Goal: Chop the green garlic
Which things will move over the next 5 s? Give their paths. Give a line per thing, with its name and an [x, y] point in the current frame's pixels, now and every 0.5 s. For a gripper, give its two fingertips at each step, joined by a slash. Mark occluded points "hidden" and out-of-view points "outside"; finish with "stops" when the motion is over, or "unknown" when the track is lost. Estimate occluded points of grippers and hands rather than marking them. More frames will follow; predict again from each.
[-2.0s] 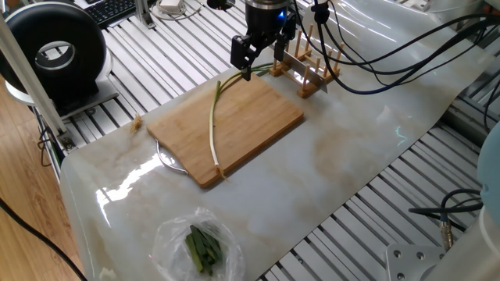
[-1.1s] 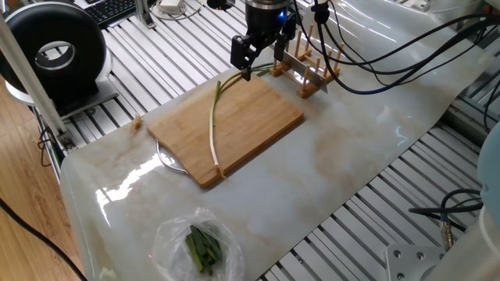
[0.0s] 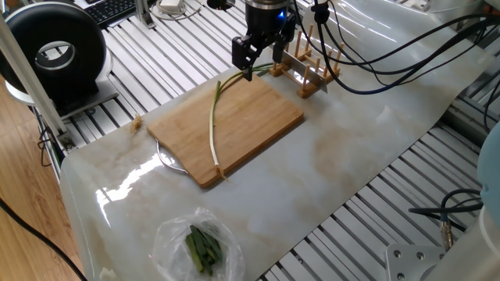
gripper: [261, 75]/[262, 74] [263, 77]/[263, 77] [267, 75]/[267, 75] [279, 70]/[279, 70] [280, 68]/[281, 67] [275, 64]/[275, 64] [269, 65]/[270, 64] [268, 61]/[268, 61] [270, 60]/[270, 60] [272, 64]/[272, 64] [273, 61]/[275, 59]

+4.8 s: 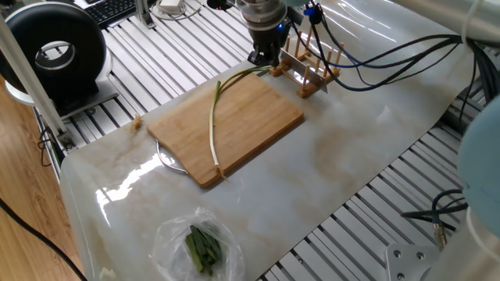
gripper: [273, 66]/[274, 65] [275, 57]/[279, 52] [284, 51]/[290, 44] [285, 56]/[291, 49] [289, 60]/[295, 54] [291, 62]/[296, 57] [289, 62]/[295, 57] [290, 62]/[295, 57] [293, 65]/[298, 60] stops

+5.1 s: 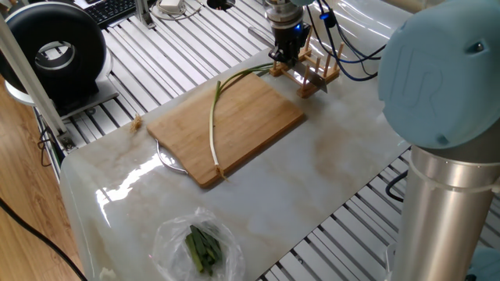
steel cleaver: [294, 64] [294, 64] [294, 64] [294, 65] [294, 65] [296, 66] [296, 66] [296, 60] [297, 47] [293, 38] [281, 44]
gripper: [290, 66]/[294, 62] [289, 65]/[293, 61] [288, 65]/[292, 62] [289, 66]/[292, 63] [289, 68]/[293, 64] [292, 68]/[295, 65] [294, 65]/[294, 65] [293, 62]/[293, 61] [295, 47]/[295, 47] [291, 37]/[291, 37] [281, 42]/[282, 42]

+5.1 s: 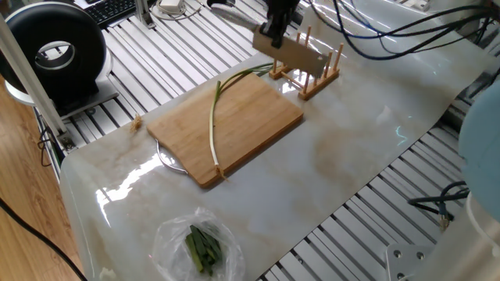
steel cleaver: [278, 46] [266, 60] [252, 76] [246, 91] [248, 90] [250, 89] [241, 91] [225, 106] [212, 119] [216, 118] [216, 127]
gripper: [275, 47]/[276, 47] [261, 58]/[262, 58] [248, 70]/[249, 70] [242, 89]/[242, 89] [251, 89]/[251, 88] [250, 90]/[250, 89] [242, 94]/[242, 93] [225, 110]/[225, 110] [216, 120]/[216, 119] [222, 118]/[222, 118] [219, 130]/[219, 129]

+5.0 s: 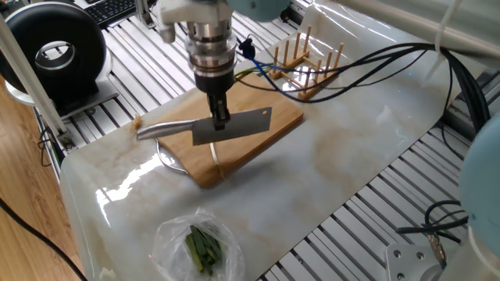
steel cleaver: [216, 127] [213, 137] [209, 141] [207, 145] [207, 146] [205, 148] stops
gripper: [220, 128]/[219, 128] [217, 138]/[217, 138] [213, 144]/[213, 143] [210, 147]/[210, 146] [210, 149]/[210, 148] stops

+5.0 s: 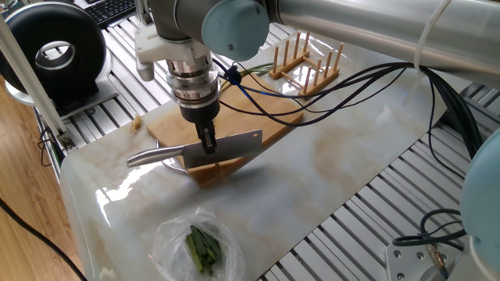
steel cleaver: [206, 151] [206, 151] [206, 152] [207, 151] [207, 150] [206, 151] [202, 154] [198, 158] [196, 162] [198, 164] [206, 155]
gripper: [211, 152]/[211, 152] [211, 153]/[211, 152] [211, 153]/[211, 153] [212, 152]/[212, 152] [212, 151]/[212, 151] [213, 146]/[213, 146] [210, 149]/[210, 149] [205, 154]/[205, 153] [198, 165]/[198, 165] [197, 169]/[198, 168] [206, 157]/[207, 157]

